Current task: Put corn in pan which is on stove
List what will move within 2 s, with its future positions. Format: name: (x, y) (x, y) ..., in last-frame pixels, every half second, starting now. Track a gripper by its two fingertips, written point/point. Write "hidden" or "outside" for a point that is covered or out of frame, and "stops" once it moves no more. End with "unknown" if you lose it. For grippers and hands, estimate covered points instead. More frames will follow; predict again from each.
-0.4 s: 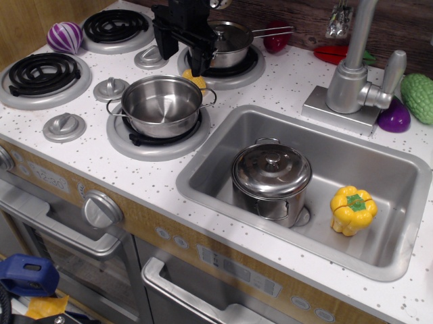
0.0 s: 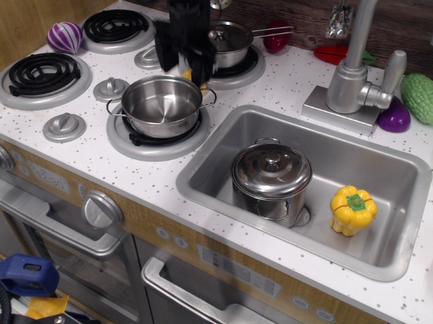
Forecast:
yellow toy corn: (194, 82) (192, 82) (179, 68) (161, 54) (156, 72)
black robot gripper: (167, 71)/(199, 87) (176, 83)/(199, 93) (164, 70)/(189, 80) (145, 52)/(170, 69) (138, 70)/(165, 87)

